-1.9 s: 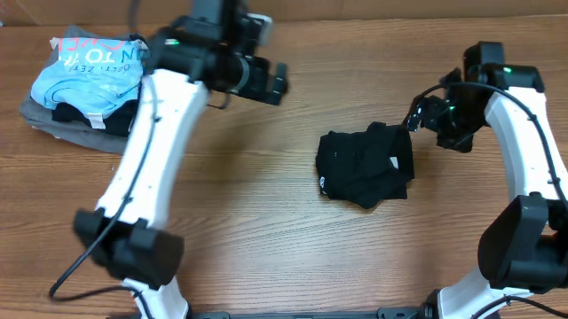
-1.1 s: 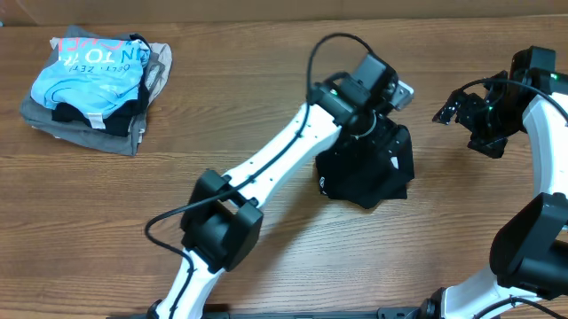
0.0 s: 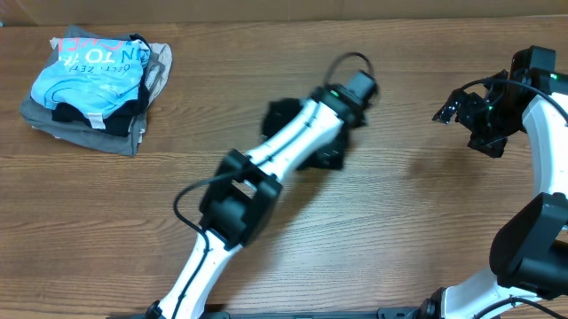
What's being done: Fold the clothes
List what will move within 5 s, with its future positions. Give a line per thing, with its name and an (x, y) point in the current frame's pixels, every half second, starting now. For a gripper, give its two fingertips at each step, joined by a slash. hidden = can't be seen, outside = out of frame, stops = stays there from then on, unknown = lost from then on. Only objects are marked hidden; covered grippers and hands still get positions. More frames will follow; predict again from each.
folded black garment: (307, 134) (254, 127) (254, 127) (254, 127) (252, 125) (224, 120) (166, 43) (127, 43) (87, 43) (48, 43) (73, 70)
robot's left gripper: (307, 108)/(319, 145) (250, 107)/(276, 137) (281, 104)/(322, 110) (271, 124)/(306, 126) (278, 128)/(279, 128) (243, 113)/(244, 113) (151, 30)/(152, 31) outside (3, 41)/(4, 42) (44, 41)/(45, 41) (92, 62)/(121, 65)

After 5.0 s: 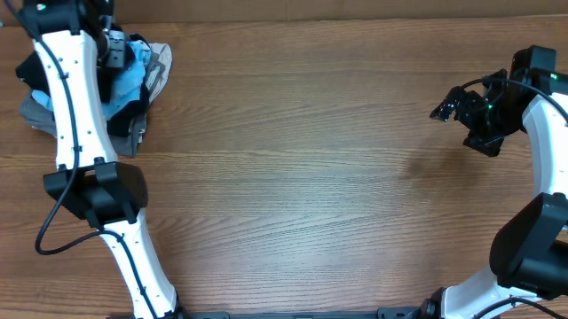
robot's left gripper: (92, 62)/(121, 65) (106, 43)/(155, 45) (108, 6)/(163, 12) (110, 7)/(165, 13) (110, 7)/(165, 13) (111, 7)/(165, 13) (111, 7)/(165, 13) (111, 7)/(165, 13) (111, 7)/(165, 13) (111, 7)/(165, 13) (113, 71)/(169, 76)
robot's right gripper: (431, 117)/(464, 141) (433, 117)/(466, 142) (501, 38)/(553, 61) (502, 69)/(542, 88) (500, 64)/outside (438, 143)/(494, 135) (392, 189)/(437, 175) stops

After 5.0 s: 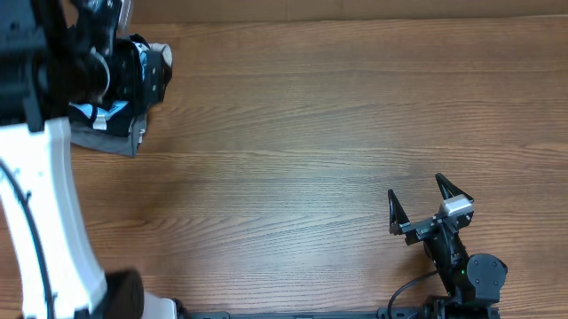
robot's left gripper: (113, 71)/(169, 76) (109, 87)/(169, 95) (140, 154)/(192, 161) (148, 176)/(199, 183) (144, 175)/(197, 182) (155, 185)/(203, 191) stops

